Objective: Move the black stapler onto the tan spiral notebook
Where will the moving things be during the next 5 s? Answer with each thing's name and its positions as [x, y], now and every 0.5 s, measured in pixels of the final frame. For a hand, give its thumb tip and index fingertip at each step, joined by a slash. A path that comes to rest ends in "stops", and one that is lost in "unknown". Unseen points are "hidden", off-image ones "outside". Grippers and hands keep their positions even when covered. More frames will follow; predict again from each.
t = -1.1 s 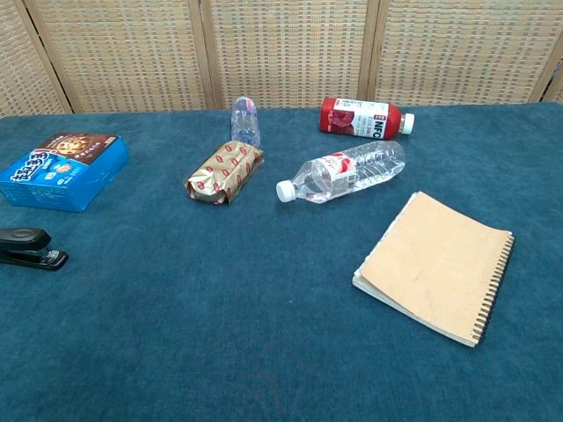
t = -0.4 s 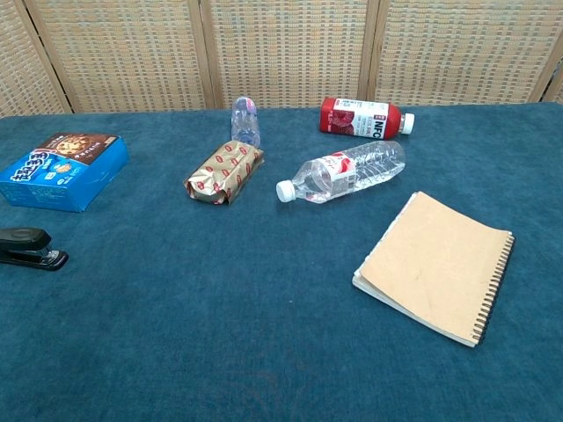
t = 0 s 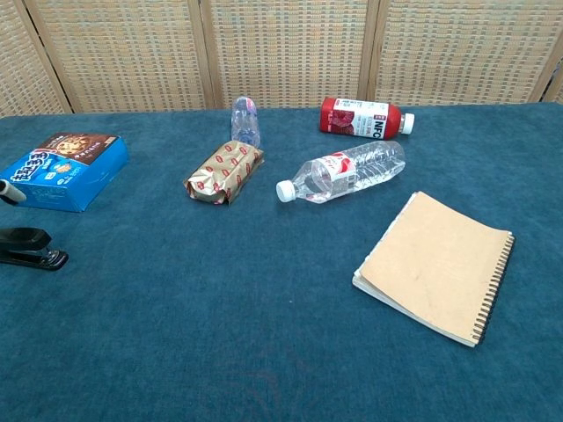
black stapler: [21, 247] [18, 241] [60, 229] [154, 220] [288, 237] [294, 244] stops
left robot hand: [0, 242]/[24, 199] [11, 253]/[34, 226] [64, 241]/[74, 219] [154, 232]/[164, 211] [284, 248]/[305, 221] [269, 250]/[337, 173] [157, 156]/[209, 55] outside outside outside outside
right robot hand: outside outside outside outside outside outside outside outside [449, 204]/[356, 128] [365, 201]/[259, 182] [341, 218]/[245, 225]

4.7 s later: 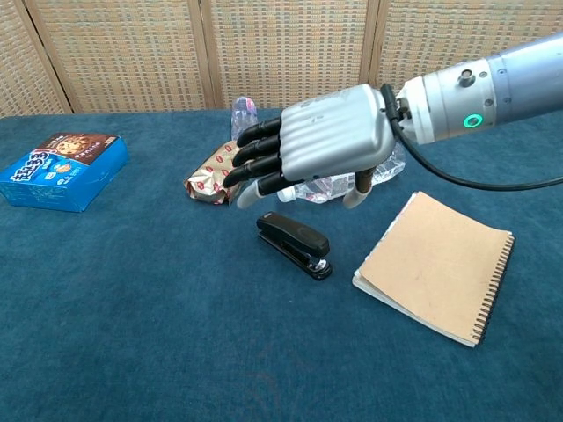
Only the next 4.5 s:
black stapler: [294, 244] [294, 244] [302, 242] [306, 223] [364, 220] [421, 226] [443, 240] [444, 249] stops
right robot hand: [346, 205]/[239, 206] [338, 229]/[250, 242] [320, 241]/[285, 246] [319, 225]/[294, 227] [378, 223]/[351, 219] [433, 232]/[407, 222] [459, 247]/[404, 226] [493, 226]/[393, 184] [526, 183]/[424, 130] outside

